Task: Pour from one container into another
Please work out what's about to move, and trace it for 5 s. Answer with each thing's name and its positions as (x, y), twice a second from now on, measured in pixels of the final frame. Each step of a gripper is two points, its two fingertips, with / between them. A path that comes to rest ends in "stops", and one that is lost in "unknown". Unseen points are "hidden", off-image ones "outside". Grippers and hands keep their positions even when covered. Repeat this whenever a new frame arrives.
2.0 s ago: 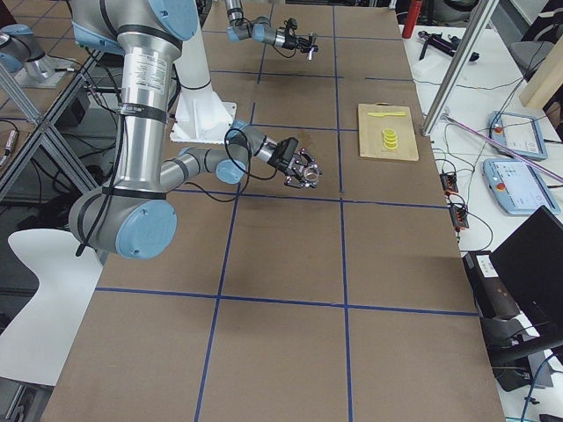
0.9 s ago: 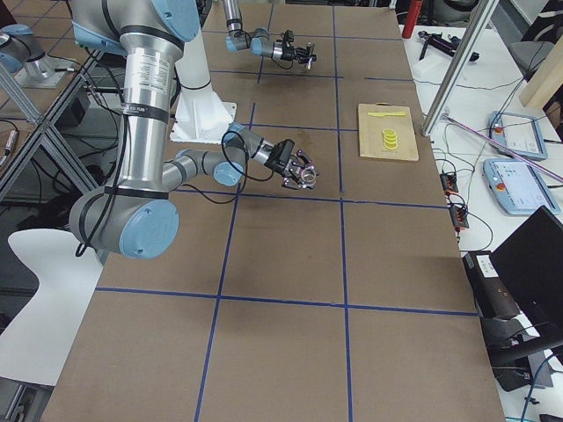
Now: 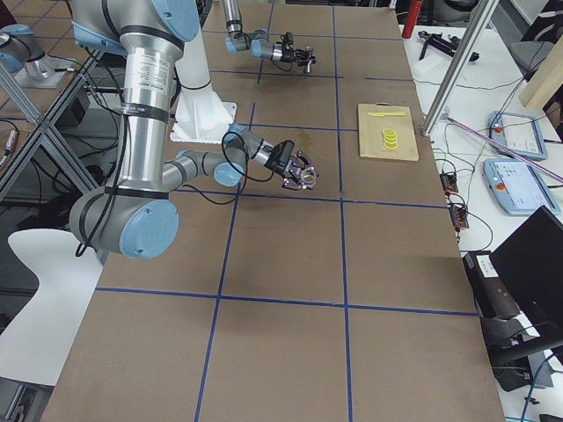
small clear glass cup: (308, 178) (308, 178) (308, 179) (308, 181) (306, 185) (300, 194) (295, 199) stops
robot's left gripper: (316, 60)/(317, 63) (316, 60)/(316, 64) (312, 59)/(314, 69) (308, 59)/(308, 70) (300, 57)/(299, 67) (295, 50)/(292, 60) (293, 47)/(290, 56) stops
robot's right gripper: (318, 178)/(313, 189) (318, 178)/(313, 190) (318, 179)/(314, 191) (318, 181)/(314, 192) (317, 183)/(312, 194) (311, 193)/(308, 205) (303, 200)/(300, 211) (300, 200)/(298, 210) (300, 196)/(297, 207) (299, 194)/(296, 208) (297, 190)/(293, 208)

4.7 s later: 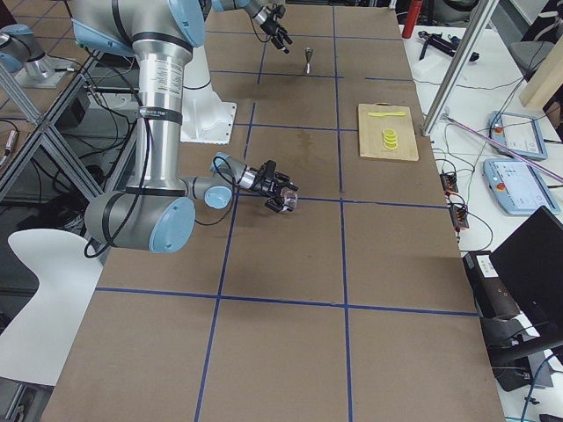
robot's left gripper: (293, 46)/(290, 55) (292, 46)/(289, 54) (292, 46)/(288, 54) (289, 47)/(286, 54) (282, 47)/(278, 54) (274, 44)/(269, 51) (280, 35)/(274, 43) (305, 19)/(297, 29) (330, 4)/(321, 15) outside/(332, 0) outside
robot's right gripper: (298, 191)/(293, 210) (295, 189)/(291, 207) (289, 193)/(286, 211) (277, 193)/(274, 211) (260, 188)/(257, 207) (247, 172)/(242, 192) (252, 167)/(250, 189) (278, 182)/(281, 204) (299, 203)/(306, 228) (302, 234)/(306, 265) (303, 248)/(305, 281)

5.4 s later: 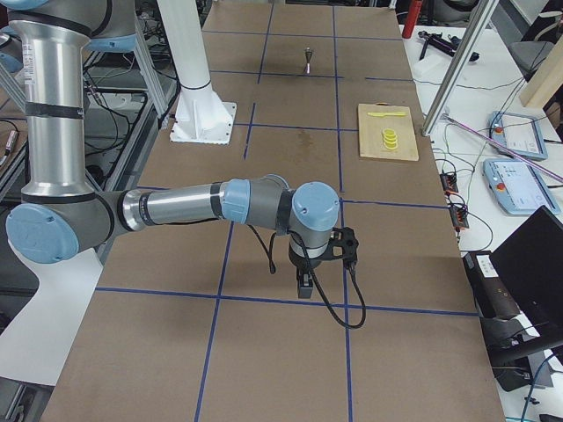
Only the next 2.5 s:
robot's right gripper: (301, 258)/(302, 291) (296, 268)/(294, 302) (307, 276)/(304, 310) (315, 276)/(312, 308) stops

